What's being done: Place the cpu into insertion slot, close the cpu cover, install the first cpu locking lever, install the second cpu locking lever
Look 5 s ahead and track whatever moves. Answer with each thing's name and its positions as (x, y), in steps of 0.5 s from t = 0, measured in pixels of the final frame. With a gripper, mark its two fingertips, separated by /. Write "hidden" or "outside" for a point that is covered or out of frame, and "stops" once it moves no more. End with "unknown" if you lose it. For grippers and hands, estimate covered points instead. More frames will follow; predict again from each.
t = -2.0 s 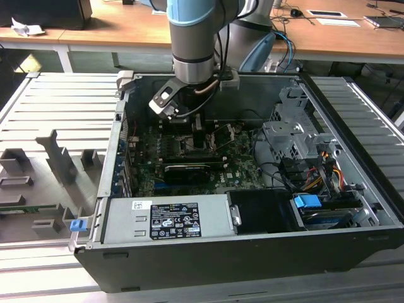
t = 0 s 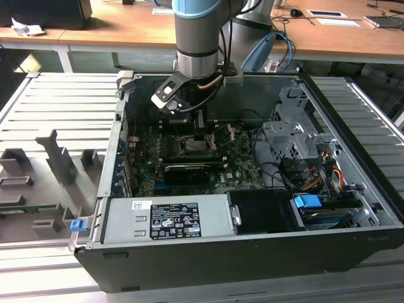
gripper: (200, 142)/(200, 142) (203, 142)/(203, 142) (204, 136)/(203, 136) (204, 130)/(204, 130) (207, 128)/(207, 127) (217, 128)/(217, 128) (220, 128)/(220, 128) (224, 129)/(224, 129) (227, 129)/(227, 129) (230, 130)/(230, 130) (231, 130)/(231, 130)

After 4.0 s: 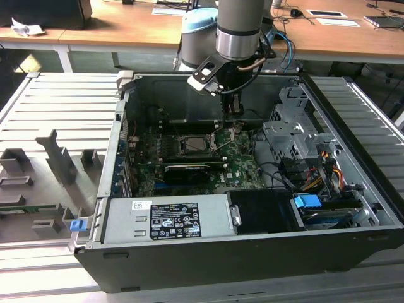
gripper: (227, 129)/(227, 129) (230, 130)/(230, 130) (231, 130)/(231, 130) (234, 130)/(234, 130) (239, 130)/(238, 130) (241, 131)/(241, 130) (241, 132)/(241, 131) (241, 133)/(241, 133) (240, 133)/(240, 133) (236, 133)/(236, 133) (230, 133)/(230, 133)

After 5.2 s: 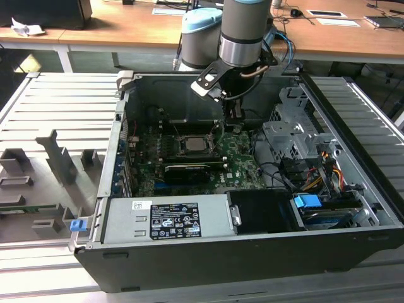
metal CPU cover frame: (216, 134) (212, 136) (208, 138) (203, 140) (199, 142) (197, 143) stops
gripper: (229, 133)/(229, 133) (222, 133)/(222, 133) (213, 134)/(212, 134) (209, 137)/(209, 137) (203, 138)/(203, 138) (198, 138)/(198, 138) (197, 138)/(197, 138) (195, 138)/(195, 138) (195, 135)/(195, 134) (195, 129)/(195, 128) (196, 125)/(196, 124)

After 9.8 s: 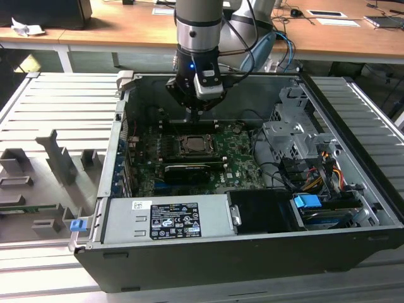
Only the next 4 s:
gripper: (195, 124)/(194, 124) (194, 124)/(194, 124) (194, 124)/(194, 124) (194, 124)/(194, 124) (191, 124)/(190, 124) (184, 124)/(184, 124) (176, 125)/(175, 125) (168, 127)/(168, 127) (164, 128)/(163, 128)

